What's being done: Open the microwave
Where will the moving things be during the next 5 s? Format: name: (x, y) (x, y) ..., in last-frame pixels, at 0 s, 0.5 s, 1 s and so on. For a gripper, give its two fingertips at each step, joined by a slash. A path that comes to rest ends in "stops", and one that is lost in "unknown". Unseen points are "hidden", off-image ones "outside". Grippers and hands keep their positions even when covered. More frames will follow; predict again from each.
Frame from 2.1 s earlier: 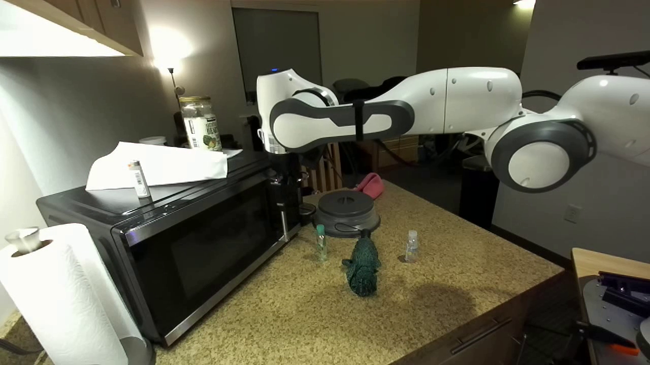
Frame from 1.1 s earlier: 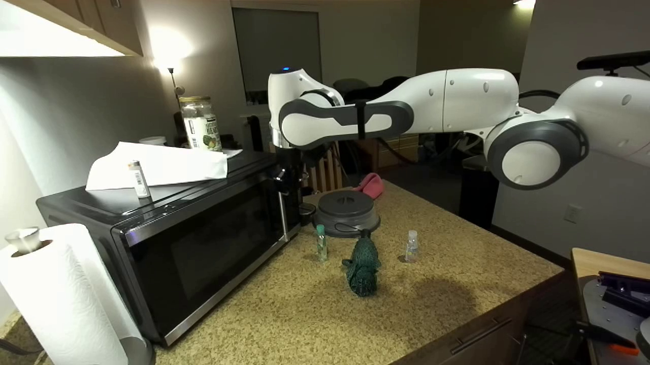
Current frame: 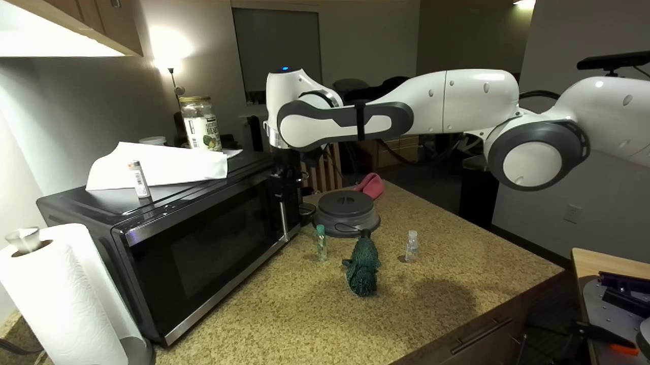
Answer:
gripper: (293, 183)/(281, 200) (286, 181)/(275, 196) (282, 189)/(276, 196) (281, 191)/(277, 196) (281, 191)/(277, 196) (281, 191)/(277, 196) (285, 193)/(281, 198) (308, 206)/(304, 211) (308, 204)/(302, 213) (308, 203)/(301, 214) (310, 198)/(297, 216)

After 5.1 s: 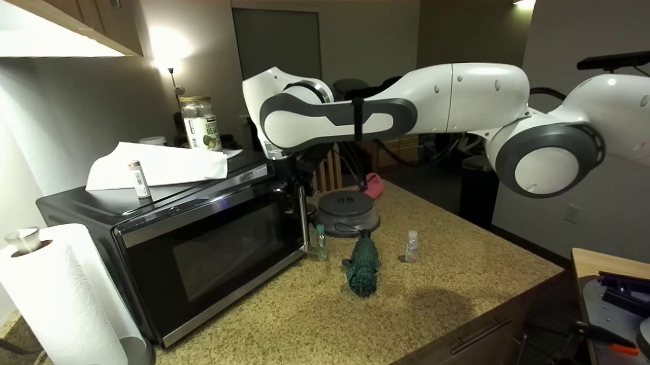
gripper: (310, 196)/(296, 216) (309, 194)/(294, 213) (310, 172)/(293, 191) (312, 169)/(296, 186) (319, 165)/(302, 182) (322, 161)/(306, 177) (326, 159)/(309, 174) (312, 164)/(294, 178) (307, 171)/(289, 186) (306, 174)/(288, 187) (305, 177)/(286, 192)

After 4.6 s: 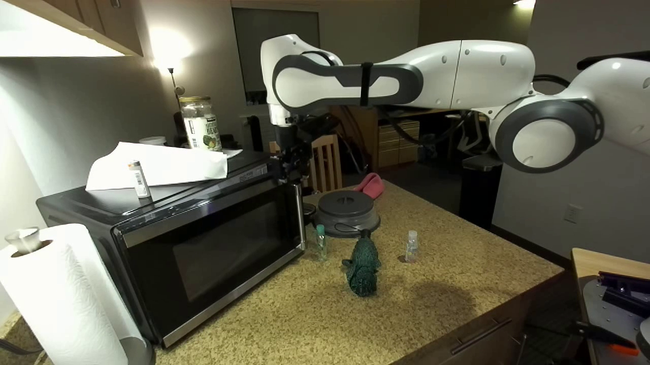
gripper: (305, 175)/(288, 188) (305, 180)/(287, 194) (305, 194)/(291, 207) (303, 200)/(297, 205) (303, 200)/(299, 204) (305, 201)/(301, 205) (304, 201)/(300, 205) (302, 201)/(298, 205) (307, 202)/(302, 207) (315, 206)/(310, 211) (326, 211)/(317, 223)

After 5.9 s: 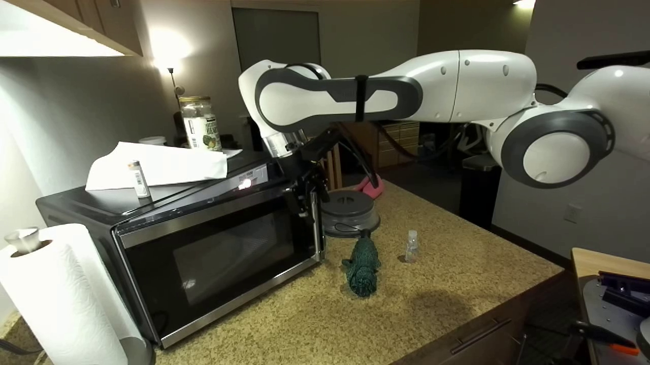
gripper: (327, 202)/(312, 222) (333, 191)/(318, 211) (341, 172)/(325, 190) (346, 156)/(329, 169) (352, 145)/(334, 154) (352, 145)/(334, 154) (352, 145)/(334, 154) (351, 146)/(332, 155) (340, 147)/(321, 155) (332, 144)/(313, 152) (332, 154)/(314, 163)

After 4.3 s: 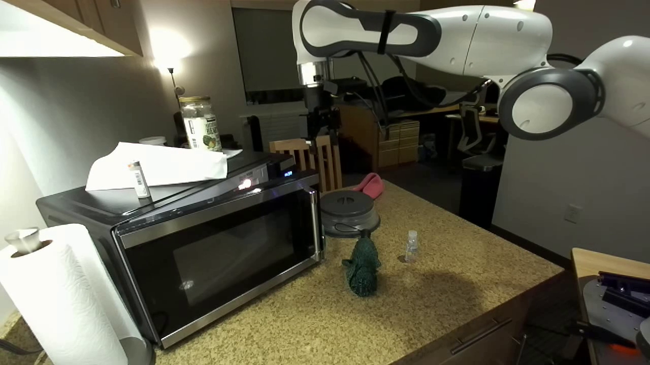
black microwave door: (235, 254) (235, 254) (234, 254) (230, 252) (232, 253) (238, 258) (247, 268) (250, 277) (250, 280) (250, 282) (235, 306)
gripper: (334, 145)/(315, 153) (332, 150)/(313, 158) (328, 160)/(311, 170) (320, 165)/(303, 177) (320, 165)/(303, 176) (337, 171)/(321, 182) (352, 168)/(343, 175) (357, 165)/(349, 173) (357, 165)/(349, 173) (351, 180)/(344, 189) (337, 238)/(333, 255)

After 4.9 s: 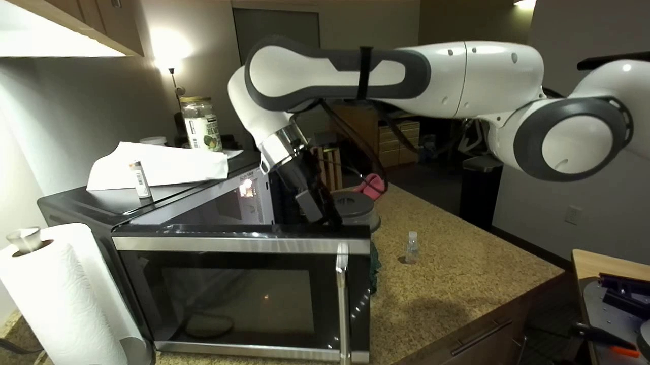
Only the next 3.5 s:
black microwave door: (247, 298) (206, 324) (240, 308) stops
gripper: (339, 224)/(334, 238) (336, 250)/(333, 270) (337, 249)/(333, 269) (331, 249)/(326, 269) (319, 229)/(309, 249) (317, 212)/(303, 231) (306, 211)/(285, 232) (311, 212)/(289, 235)

